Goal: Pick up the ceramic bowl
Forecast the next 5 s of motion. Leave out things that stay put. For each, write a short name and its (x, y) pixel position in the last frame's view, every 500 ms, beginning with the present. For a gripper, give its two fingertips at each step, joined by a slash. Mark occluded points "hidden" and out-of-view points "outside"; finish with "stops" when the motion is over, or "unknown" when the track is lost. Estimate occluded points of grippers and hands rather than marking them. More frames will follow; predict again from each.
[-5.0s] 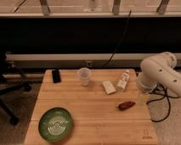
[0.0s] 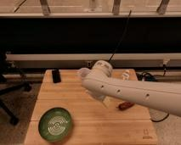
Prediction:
robot's right gripper: (107, 107)/(88, 94) (101, 106)/(81, 97) (96, 107)/(75, 100) (92, 109)/(71, 104) (89, 111)/(69, 107) (87, 113)/(66, 109) (84, 115)/(64, 113) (83, 118)/(63, 116) stops

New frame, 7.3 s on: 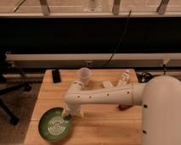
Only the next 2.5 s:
green ceramic bowl: (55, 125) (55, 122) (54, 118) (52, 114) (49, 111) (48, 110)
robot's right gripper: (79, 118)/(63, 118) (71, 118)/(67, 118) (69, 117)/(68, 117) (68, 113)/(66, 113) (66, 110)/(64, 110) (66, 110)/(65, 110)

